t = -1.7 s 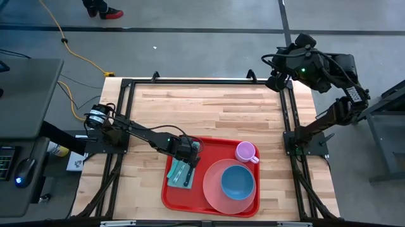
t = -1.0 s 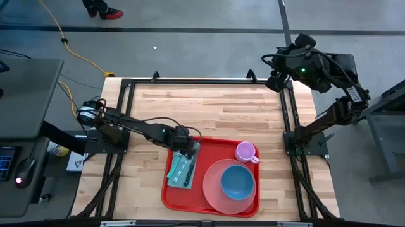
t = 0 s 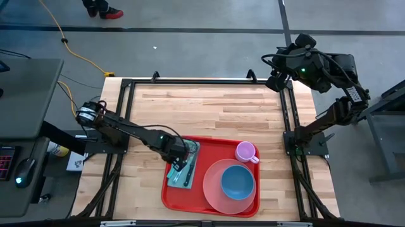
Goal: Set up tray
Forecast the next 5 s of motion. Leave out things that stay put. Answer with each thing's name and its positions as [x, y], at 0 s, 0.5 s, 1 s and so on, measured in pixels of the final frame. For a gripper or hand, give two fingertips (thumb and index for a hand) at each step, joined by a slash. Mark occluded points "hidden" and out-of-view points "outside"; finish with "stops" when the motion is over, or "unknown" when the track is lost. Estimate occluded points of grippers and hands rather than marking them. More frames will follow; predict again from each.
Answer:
robot's left gripper: [173, 158]/[173, 159] [169, 169]/[169, 169] [165, 172]/[165, 172] [170, 176]/[170, 176] [170, 175]/[171, 175] [171, 170]/[171, 170] [170, 170]/[171, 170] [173, 171]/[173, 171] [177, 173]/[177, 173] [181, 174]/[181, 174] [181, 172]/[181, 172]

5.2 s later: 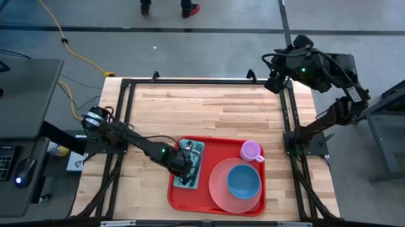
robot's left gripper: [183, 171]/[183, 172] [186, 163]/[186, 164] [196, 153]/[196, 153] [196, 148]/[197, 148] [199, 146]/[199, 146] [201, 145]/[201, 146] [191, 139]/[192, 140] [167, 127]/[168, 128] [142, 110]/[143, 111] [134, 103]/[135, 104] [129, 104]/[129, 105]
robot's right gripper: [266, 63]/[273, 53] [267, 65]/[274, 54] [267, 65]/[274, 54] [267, 65]/[274, 54] [267, 64]/[275, 54] [268, 64]/[275, 54] [268, 64]/[275, 54] [269, 73]/[275, 62] [312, 68]/[318, 58] [313, 76]/[319, 67] [304, 90]/[306, 82]

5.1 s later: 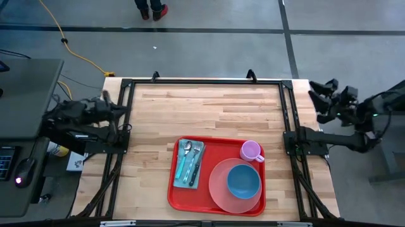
robot's left gripper: [132, 107]/[132, 108] [152, 125]/[152, 126] [155, 127]/[154, 128] [158, 126]/[158, 128] [159, 124]/[159, 126] [157, 123]/[157, 125] [160, 119]/[160, 121] [163, 120]/[164, 122] [166, 133]/[165, 134] stops
robot's right gripper: [303, 91]/[305, 83] [284, 102]/[284, 93] [276, 109]/[276, 101] [274, 109]/[273, 101] [267, 124]/[264, 115] [268, 131]/[265, 121] [269, 129]/[265, 119] [260, 130]/[257, 121] [251, 139]/[249, 131] stops

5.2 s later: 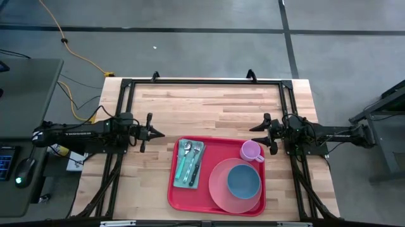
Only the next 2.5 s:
human hand: outside [1, 189]/[13, 185] [15, 165]/[28, 162] stops

